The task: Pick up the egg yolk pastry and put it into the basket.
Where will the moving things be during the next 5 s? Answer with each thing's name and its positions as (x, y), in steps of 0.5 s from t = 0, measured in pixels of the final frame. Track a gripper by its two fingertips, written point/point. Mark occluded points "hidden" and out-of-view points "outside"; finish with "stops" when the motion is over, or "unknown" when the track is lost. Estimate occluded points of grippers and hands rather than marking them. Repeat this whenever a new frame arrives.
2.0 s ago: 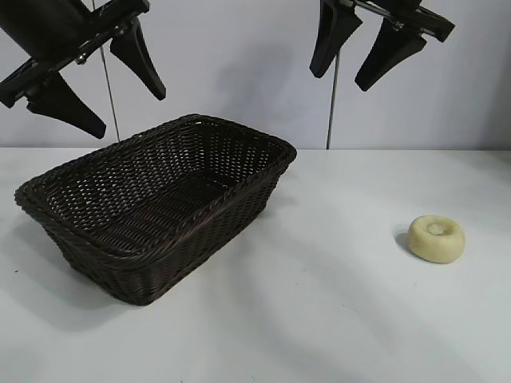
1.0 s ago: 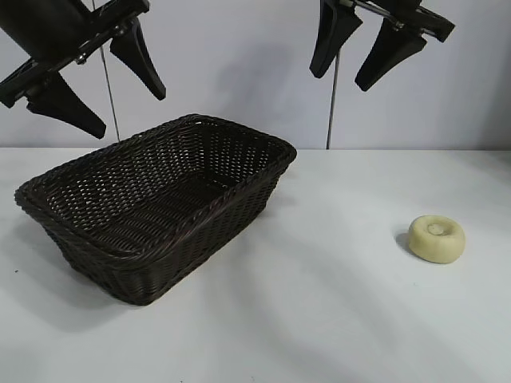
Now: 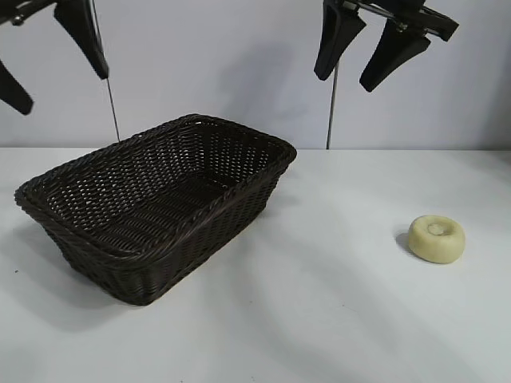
dark wicker basket: (157, 204) (157, 204) (157, 204) (157, 204) (162, 203) (181, 199) (199, 203) (217, 207) (220, 218) (225, 221) (226, 222)
left gripper: (29, 112)/(105, 77) (0, 163)/(57, 133) (7, 224)/(74, 180) (39, 257)/(93, 210) (68, 246)/(79, 225) (74, 225)/(86, 206) (87, 213)/(102, 201) (100, 202)/(118, 196) (106, 210)/(124, 206) (95, 202)/(143, 191) (76, 126)/(132, 110)

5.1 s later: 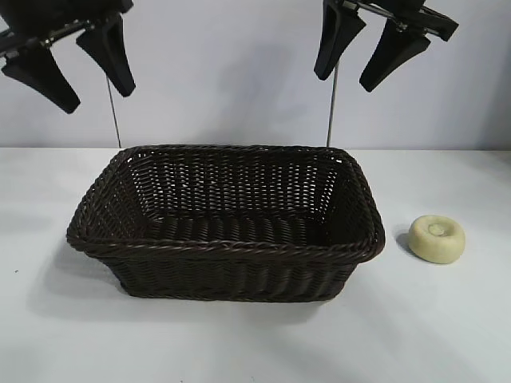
pale yellow egg yolk pastry: (436, 239) (436, 239) (436, 239) (436, 239) (436, 239) (437, 239) (438, 239) (439, 226) (440, 160) (384, 134) (310, 120)
left gripper: (73, 111)/(129, 95) (93, 109)/(149, 77) (93, 116)/(149, 83) stops
right gripper: (321, 79)/(366, 90) (321, 79)/(366, 90) (321, 79)/(366, 90) (331, 83)/(377, 91) (391, 87)/(441, 89) (409, 134)/(458, 133) (411, 194)/(459, 192) (416, 229)/(460, 224) (426, 164)/(456, 154) (372, 138)/(398, 126) (298, 125)/(324, 112)

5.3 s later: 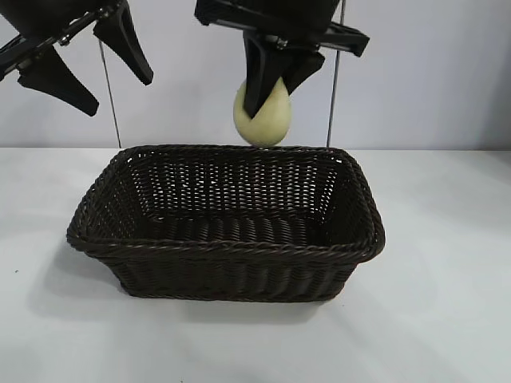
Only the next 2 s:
pale yellow egg yolk pastry: (262, 112) (255, 200) (252, 239) stops
right gripper: (251, 117)/(276, 102) (235, 159)/(279, 149) (256, 151)/(308, 148) (307, 104)/(358, 110) (357, 57)/(408, 72)

